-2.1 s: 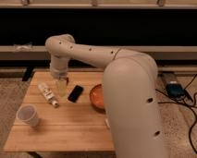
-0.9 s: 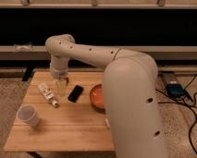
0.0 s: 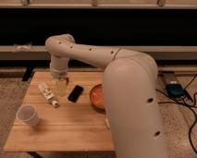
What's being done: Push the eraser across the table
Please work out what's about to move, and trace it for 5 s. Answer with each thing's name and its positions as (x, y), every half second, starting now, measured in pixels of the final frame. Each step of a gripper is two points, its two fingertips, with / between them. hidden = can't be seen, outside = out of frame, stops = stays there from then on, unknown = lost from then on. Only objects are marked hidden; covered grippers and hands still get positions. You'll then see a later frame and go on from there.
black eraser: (76, 94) (76, 94) (76, 94) (76, 94) (76, 94) (76, 94) (75, 94) (72, 99) (70, 106) (69, 113) (68, 115)
robot's right gripper: (62, 97)/(51, 82) (65, 95)/(55, 81) (76, 86)/(72, 80) (81, 83)/(81, 83) (82, 85)/(82, 84) (81, 86)/(81, 85) (79, 87)/(78, 87) (75, 91)/(74, 90) (72, 98)/(71, 97) (70, 107)/(69, 106) (68, 117)/(68, 116)

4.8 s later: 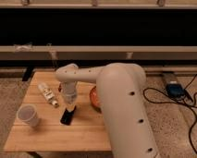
black eraser: (68, 115) (68, 115) (68, 115) (69, 114) (69, 111) (67, 105) (63, 115) (61, 120) (60, 120) stops
robot's right gripper: (70, 113)/(69, 112) (67, 120)/(66, 119) (70, 114)/(69, 113) (73, 109)/(73, 108) (74, 104)/(73, 104) (72, 104)/(71, 104) (70, 107)/(70, 106) (62, 115)/(61, 114) (58, 119)/(57, 118) (61, 115)/(60, 114) (66, 110)/(66, 109)

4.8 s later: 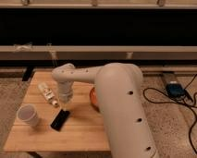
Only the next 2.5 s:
black eraser: (60, 120) (58, 123) (55, 126) (53, 129) (47, 138) (47, 138)
robot's right gripper: (64, 112)/(63, 111) (66, 111)/(66, 110) (65, 112)/(64, 112) (58, 119)/(57, 118) (51, 126)/(49, 126) (52, 120)/(51, 119)

